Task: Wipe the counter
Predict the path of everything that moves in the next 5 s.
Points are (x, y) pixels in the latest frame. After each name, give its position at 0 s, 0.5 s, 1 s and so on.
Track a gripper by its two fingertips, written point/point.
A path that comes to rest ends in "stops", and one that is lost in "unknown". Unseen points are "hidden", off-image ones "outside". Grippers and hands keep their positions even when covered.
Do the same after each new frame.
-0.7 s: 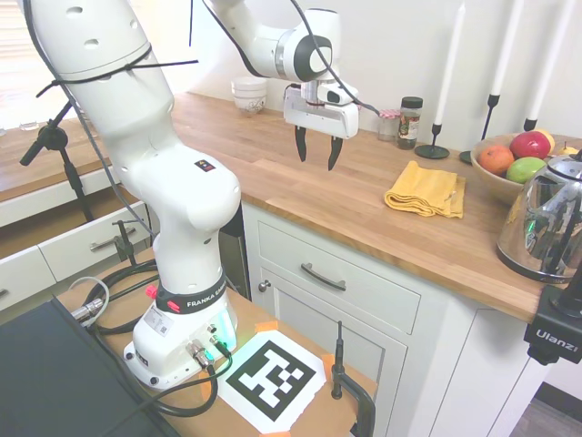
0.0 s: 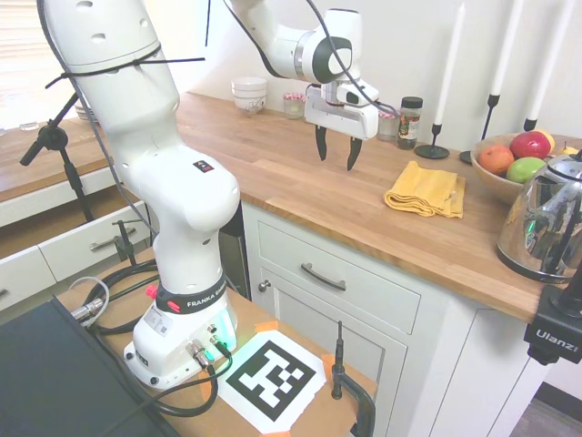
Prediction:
yellow cloth: (426, 191) (426, 191) (426, 191) (426, 191) (426, 191) (426, 191) (426, 190) (425, 188) (424, 187) (400, 176) (360, 165)
gripper: (350, 166)/(327, 156) (397, 166)/(373, 156) (430, 175)/(404, 164) (443, 186)/(416, 175) (438, 197)/(413, 185) (438, 199)/(412, 186) (435, 197)/(414, 186) (428, 193)/(417, 188) (423, 191)/(421, 189) (400, 180)/(398, 179) (359, 166)/(358, 165)

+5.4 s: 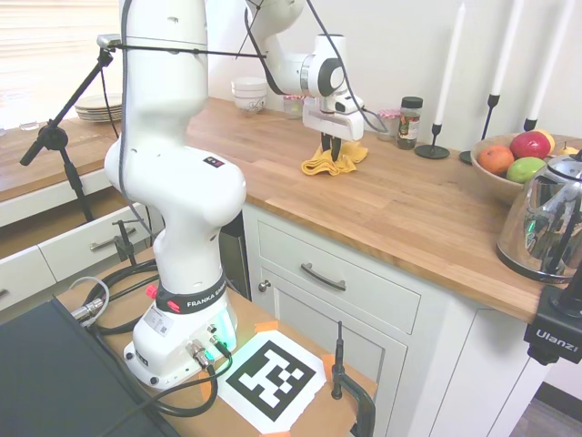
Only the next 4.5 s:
yellow cloth: (336, 159) (310, 153) (295, 147) (304, 148) (348, 156) (374, 164) (396, 172) (418, 180) (418, 184) (418, 187)
gripper: (329, 158)/(327, 157) (306, 150)/(305, 150) (295, 146)/(294, 146) (310, 148)/(309, 147) (349, 156)/(347, 156) (394, 172)/(392, 171) (418, 181)/(416, 180) (417, 183)/(415, 182) (424, 185)/(414, 179) (429, 188)/(408, 176)

